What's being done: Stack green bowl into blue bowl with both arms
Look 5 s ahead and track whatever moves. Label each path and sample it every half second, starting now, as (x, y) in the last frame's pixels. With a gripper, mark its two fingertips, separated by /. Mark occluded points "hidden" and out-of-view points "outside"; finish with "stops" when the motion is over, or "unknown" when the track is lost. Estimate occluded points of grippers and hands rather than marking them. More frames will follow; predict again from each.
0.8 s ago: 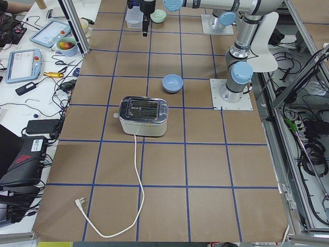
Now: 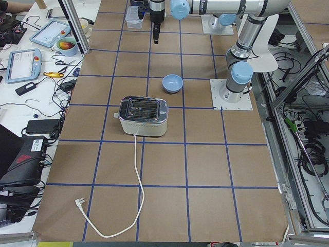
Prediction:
blue bowl: (173, 83) (173, 83) (173, 83) (170, 77) (168, 70) (165, 62) (162, 57) (160, 52) stops
left gripper: (156, 44)/(156, 42) (168, 65)/(168, 63) (172, 77)/(172, 74) (171, 73)/(171, 71) (167, 65)/(167, 63) (164, 56)/(164, 55) (161, 51)/(161, 49) (159, 46)/(159, 44) (154, 45)/(154, 43) (148, 49)/(148, 46) (149, 47)/(149, 44)

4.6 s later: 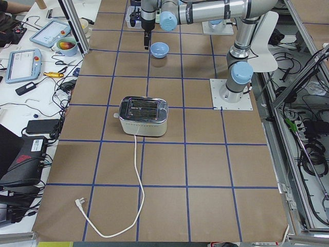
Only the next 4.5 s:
green bowl: hidden hidden hidden (159, 40) (159, 43) (159, 46) stops
left gripper: (147, 49)/(147, 47) (149, 46)/(149, 44) (152, 43)/(152, 40) (155, 39)/(155, 37) stops

